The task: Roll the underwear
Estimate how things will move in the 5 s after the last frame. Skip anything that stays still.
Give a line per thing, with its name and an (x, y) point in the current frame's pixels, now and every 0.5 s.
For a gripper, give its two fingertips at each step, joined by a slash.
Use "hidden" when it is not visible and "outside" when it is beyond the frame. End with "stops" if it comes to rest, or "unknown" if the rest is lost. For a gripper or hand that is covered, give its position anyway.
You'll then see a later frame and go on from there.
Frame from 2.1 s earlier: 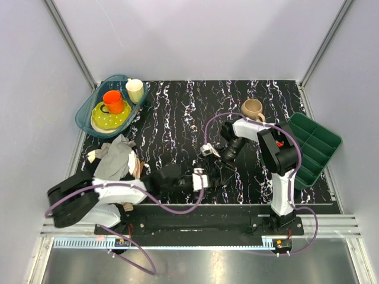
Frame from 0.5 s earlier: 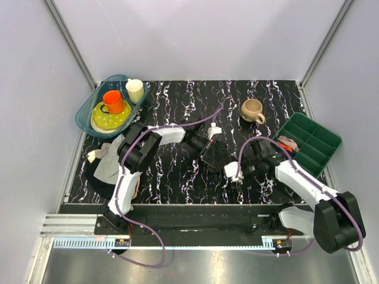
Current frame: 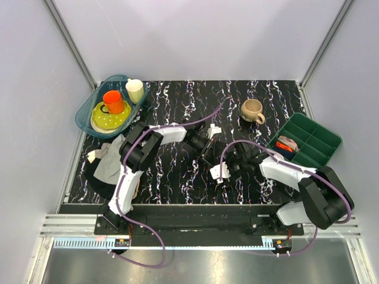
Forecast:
black striped underwear: (218, 156) (217, 164) (220, 172) (223, 172) (224, 174) (222, 168) (220, 161) (220, 168) (221, 175) stops
left gripper: (211, 166)/(214, 163) (190, 171)/(201, 165) (214, 183)/(215, 174) (229, 179)/(226, 171) (216, 178)/(222, 174) (214, 176)/(220, 173) (215, 173)/(219, 170) (203, 172)/(211, 168) (198, 175)/(209, 172) (202, 175)/(214, 173) (203, 174)/(216, 174)
right gripper: (223, 176)/(220, 164) (222, 173)/(218, 163) (234, 175)/(236, 171) (233, 170)/(237, 168) (246, 155)/(256, 158) (242, 165)/(247, 162) (231, 180)/(228, 169) (228, 177)/(233, 172) (229, 178)/(242, 175) (228, 181)/(244, 176) (228, 182)/(244, 176)

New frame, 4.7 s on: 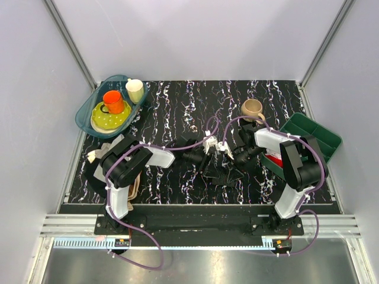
black striped underwear: (223, 176) (223, 177) (223, 178) (223, 178) (225, 176) (233, 163) (265, 132) (292, 130) (297, 126) (297, 130) (297, 133)
left gripper: (203, 175)/(216, 174) (203, 174)/(216, 175) (203, 174)/(216, 175) (202, 174)/(217, 174) (196, 171)/(211, 168) (165, 166)/(181, 153) (159, 178)/(169, 165) (159, 178)/(169, 165) (160, 177)/(170, 163) stops
right gripper: (228, 181)/(244, 176) (228, 182)/(244, 177) (227, 179)/(243, 175) (227, 180)/(241, 175) (229, 178)/(242, 172) (238, 166)/(249, 162) (270, 139)/(275, 136) (296, 133)/(301, 134) (302, 128)/(307, 129) (301, 134)/(307, 135) (300, 135)/(306, 139)

